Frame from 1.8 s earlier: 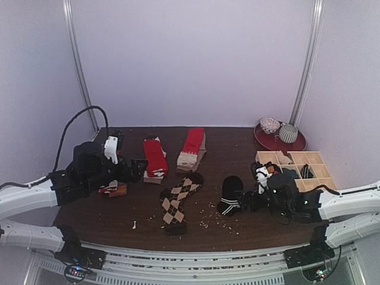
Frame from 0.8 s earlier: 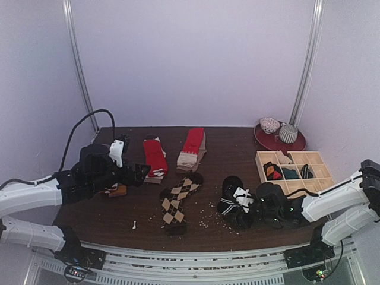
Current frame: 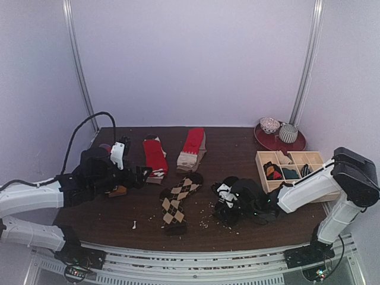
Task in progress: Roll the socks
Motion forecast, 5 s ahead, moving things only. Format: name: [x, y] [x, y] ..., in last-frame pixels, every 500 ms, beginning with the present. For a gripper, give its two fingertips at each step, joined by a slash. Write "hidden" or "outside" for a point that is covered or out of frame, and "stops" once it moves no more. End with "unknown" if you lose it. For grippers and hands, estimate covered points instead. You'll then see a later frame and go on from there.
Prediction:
black sock with white stripes: [229, 197] [214, 205] [207, 208] [207, 208] [207, 208] [207, 208] [209, 208] stops
left gripper: [152, 169]/[145, 182] [146, 169]/[139, 182] [144, 170]/[137, 183] [146, 172]/[140, 185] [147, 173]/[141, 186] [148, 173]/[141, 186] [167, 191]/[163, 199] [187, 198]/[187, 213] [201, 202]/[199, 221] [205, 208]/[202, 222] [207, 210]/[204, 222]
right gripper: [214, 213]/[223, 223] [205, 213]/[212, 222] [214, 223]/[224, 232] [208, 222]/[215, 233] [201, 222]/[208, 233] [198, 219]/[203, 228] [202, 217]/[205, 222] [204, 216]/[207, 220] [204, 216]/[207, 220] [205, 216]/[208, 220] [207, 214]/[210, 218]

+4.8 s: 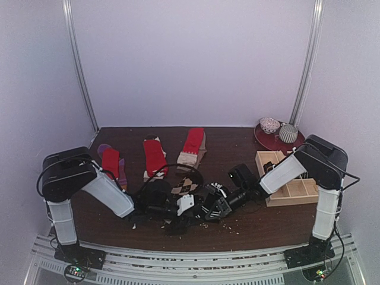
left gripper: [205, 207]/[202, 221] [207, 212]/[204, 222] [209, 216]/[206, 223] [207, 218]/[205, 224] [207, 219]/[204, 224] [207, 219]/[204, 224] [208, 207]/[201, 226] [202, 204]/[196, 221] [209, 210]/[205, 225] [212, 212]/[209, 220] [211, 214]/[209, 219]
right gripper: [205, 216]/[208, 220] [210, 212]/[213, 217] [215, 207]/[219, 213] [212, 217]/[217, 225] [207, 221]/[212, 230] [202, 220]/[208, 229] [206, 217]/[210, 224] [209, 217]/[212, 222] [211, 217]/[214, 221] [212, 217]/[215, 221] [222, 207]/[225, 212]

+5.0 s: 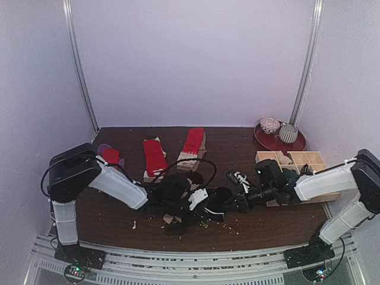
left gripper: [211, 214]/[209, 219] [208, 214]/[205, 218] [208, 214]/[205, 218] [207, 212]/[204, 218] [205, 204]/[199, 219] [203, 201]/[197, 220] [208, 206]/[203, 223] [214, 213]/[210, 225] [216, 216]/[213, 223] [216, 216]/[213, 222] [213, 219]/[211, 223]
right gripper: [222, 206]/[226, 212] [220, 220]/[227, 229] [209, 218]/[216, 227] [207, 216]/[213, 225] [209, 215]/[214, 221] [209, 216]/[212, 221] [211, 218]/[214, 222] [214, 220]/[217, 224] [215, 220]/[218, 224] [228, 207]/[230, 214] [225, 219]/[228, 227]

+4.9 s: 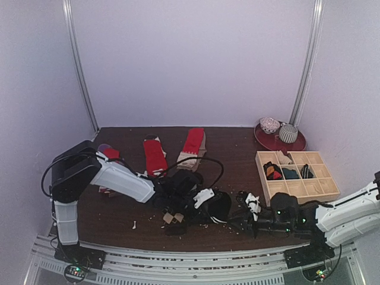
black sock with white stripes: [219, 207] [219, 207] [219, 207] [215, 205] [210, 203] stops
left gripper: [214, 219]/[211, 223] [213, 219]/[210, 223] [213, 219]/[210, 223] [213, 218]/[210, 222] [206, 207]/[200, 219] [205, 206]/[200, 221] [205, 207]/[201, 222] [209, 211]/[206, 218] [207, 213]/[205, 218] [205, 215]/[203, 219] [205, 217]/[202, 221]
right gripper: [228, 217]/[229, 225] [219, 224]/[224, 233] [216, 224]/[222, 233] [218, 215]/[223, 223] [212, 214]/[216, 220] [214, 217]/[217, 222] [216, 219]/[218, 223] [218, 221]/[221, 225] [227, 214]/[229, 219] [216, 219]/[221, 227] [207, 220]/[213, 229]

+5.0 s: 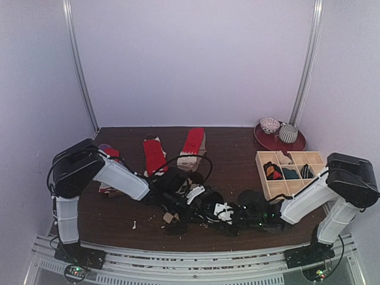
left gripper: [205, 217]/[202, 221] [206, 215]/[202, 222] [206, 203]/[200, 222] [188, 188]/[191, 209] [205, 201]/[203, 220] [210, 205]/[207, 218] [212, 210]/[209, 217] [212, 213]/[210, 217] [214, 214]/[212, 218] [214, 214]/[212, 218] [214, 206]/[210, 225]
right gripper: [207, 220]/[213, 229] [208, 219]/[213, 227] [213, 216]/[218, 223] [219, 215]/[223, 222] [220, 215]/[224, 221] [220, 215]/[224, 221] [221, 215]/[226, 221] [229, 207]/[231, 212] [225, 215]/[230, 225] [219, 217]/[225, 227] [221, 215]/[226, 222]

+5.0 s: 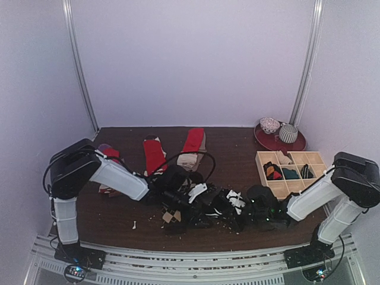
left gripper: [214, 206]/[210, 225] [199, 195]/[200, 218] [202, 201]/[204, 224] [209, 203]/[207, 221] [213, 210]/[210, 215] [212, 211]/[210, 215] [212, 211]/[210, 215] [212, 211]/[209, 215] [209, 206]/[207, 216] [206, 201]/[205, 216] [206, 202]/[204, 218]

